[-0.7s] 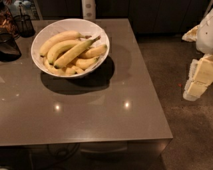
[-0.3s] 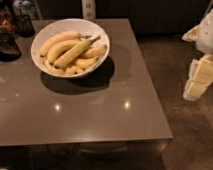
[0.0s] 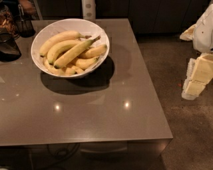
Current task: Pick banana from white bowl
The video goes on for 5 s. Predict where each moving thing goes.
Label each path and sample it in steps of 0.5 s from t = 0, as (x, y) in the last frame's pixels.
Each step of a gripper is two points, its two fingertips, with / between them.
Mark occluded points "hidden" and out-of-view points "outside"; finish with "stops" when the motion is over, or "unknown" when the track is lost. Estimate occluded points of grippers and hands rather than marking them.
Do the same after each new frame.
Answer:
robot gripper: (188, 98)/(181, 38) (172, 86)/(163, 31) (159, 77)/(147, 25) (147, 69)/(134, 19) (135, 61)/(120, 13) (125, 56)/(111, 13) (114, 51)/(102, 13) (105, 47)/(94, 14) (99, 46)/(89, 18) (93, 46)/(86, 22) (92, 47)/(85, 27)

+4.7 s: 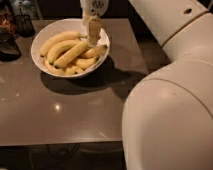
robot gripper: (92, 46)/(85, 24) (92, 48)/(85, 28) (91, 49)/(86, 32) (91, 51)/(86, 35) (91, 53)/(87, 37) (92, 54)/(88, 40) (92, 52)/(89, 44) (92, 52)/(89, 44) (92, 51)/(89, 42) (94, 50)/(90, 40) (95, 50)/(90, 40)

